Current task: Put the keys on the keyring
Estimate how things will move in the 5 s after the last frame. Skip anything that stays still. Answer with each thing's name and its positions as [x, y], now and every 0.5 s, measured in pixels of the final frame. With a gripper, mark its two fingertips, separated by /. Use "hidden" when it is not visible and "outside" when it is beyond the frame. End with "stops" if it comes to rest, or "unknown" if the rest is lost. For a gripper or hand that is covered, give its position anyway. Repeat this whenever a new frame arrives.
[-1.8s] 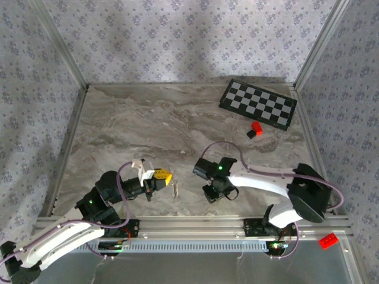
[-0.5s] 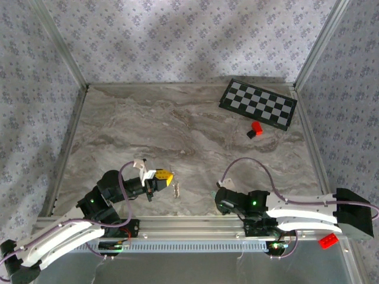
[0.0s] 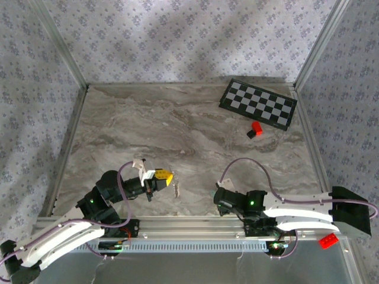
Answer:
robot's right gripper: [220, 201]/[221, 201] [221, 200]/[221, 200] [224, 201]/[224, 201] [219, 199]/[226, 197] [222, 203]/[231, 200] [222, 202]/[227, 200] stops

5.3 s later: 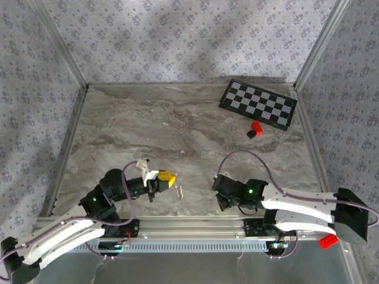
metal keyring holder with rings: [179, 185] [177, 180] [184, 187] [182, 188] [181, 193] [181, 190] [182, 188] [187, 189] [187, 187] [188, 189] [189, 190]
small key with green tag: [217, 193] [210, 189] [200, 193] [192, 191] [194, 193] [192, 193] [193, 190] [197, 188] [197, 189] [194, 188] [192, 187]
robot's left gripper: [175, 176]/[175, 176] [174, 169]/[174, 169] [180, 178]/[180, 178] [180, 183]/[180, 183] [178, 183]/[178, 183] [178, 182]/[178, 182] [179, 181]/[179, 181] [184, 182]/[184, 182] stops
robot's right gripper: [222, 198]/[222, 198] [212, 186]/[212, 186] [202, 189]/[202, 189] [194, 188]/[194, 188] [195, 191]/[195, 191] [194, 189]/[194, 188] [195, 183]/[195, 183] [199, 183]/[199, 182] [199, 186]/[199, 186] [197, 185]/[197, 184] [195, 184]/[195, 184]

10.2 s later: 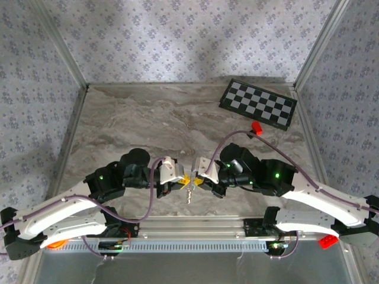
metal keyring holder with rings: [191, 186] [191, 186] [192, 186] [192, 186] [192, 186] [192, 183] [192, 179] [191, 177] [188, 176] stops
small key with green tag: [194, 185] [194, 185] [194, 185] [194, 185] [193, 185] [193, 184] [194, 179] [194, 174] [192, 170] [190, 173] [189, 175]
robot's left gripper: [189, 179]/[189, 179] [190, 179]/[190, 179] [190, 179]/[190, 179] [190, 179]/[190, 179] [191, 179]/[191, 179] [191, 174]/[191, 174] [193, 170]/[193, 170] [190, 164]/[190, 164] [186, 163]/[186, 163] [184, 165]/[184, 165] [184, 167]/[184, 167]
robot's right gripper: [195, 182]/[195, 182] [196, 182]/[196, 182] [196, 182]/[196, 181] [196, 182]/[196, 181] [196, 182]/[196, 182] [194, 180]/[194, 180] [195, 178]/[195, 176] [198, 183]/[199, 174] [199, 176]/[203, 165] [197, 175]/[203, 161] [195, 177]/[198, 165]

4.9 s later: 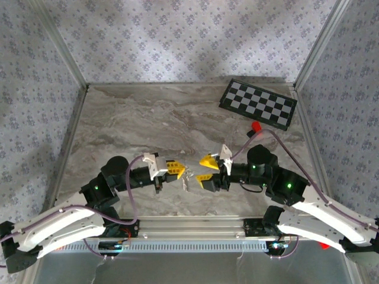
metal keyring holder with rings: [185, 177] [186, 177] [187, 182] [187, 183] [187, 183] [189, 180] [188, 185] [186, 183] [186, 182] [188, 183] [189, 186]
small key with green tag: [189, 175] [188, 177] [188, 178] [188, 179] [189, 181] [192, 180] [189, 184] [188, 184] [188, 184] [191, 184] [192, 186]
robot's left gripper: [184, 167]/[184, 167] [185, 169]/[185, 169] [186, 171]/[186, 171] [186, 172]/[186, 172] [186, 173]/[186, 173] [182, 167]/[184, 173] [183, 169]/[185, 176] [185, 173]/[186, 177] [185, 174]/[186, 177] [184, 172]/[185, 177] [184, 175]/[185, 180]
robot's right gripper: [196, 177]/[200, 163] [192, 176]/[194, 165] [189, 175]/[190, 168] [189, 173]/[190, 172] [190, 175]/[190, 175] [192, 174]/[192, 174] [191, 178]/[191, 177] stops

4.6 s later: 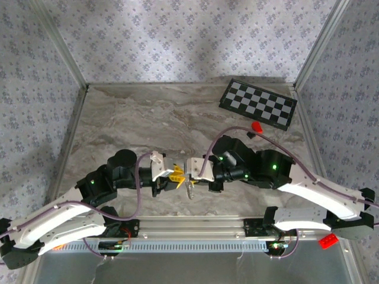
robot's right gripper: [191, 178]/[191, 178] [191, 180]/[191, 179] [191, 179]/[191, 179] [191, 178]/[191, 178] [192, 185]/[193, 172] [194, 179]/[196, 166] [192, 187]/[193, 174] [193, 179]/[193, 179] [195, 180]/[195, 179] [198, 188]/[201, 173] [193, 181]/[196, 167]

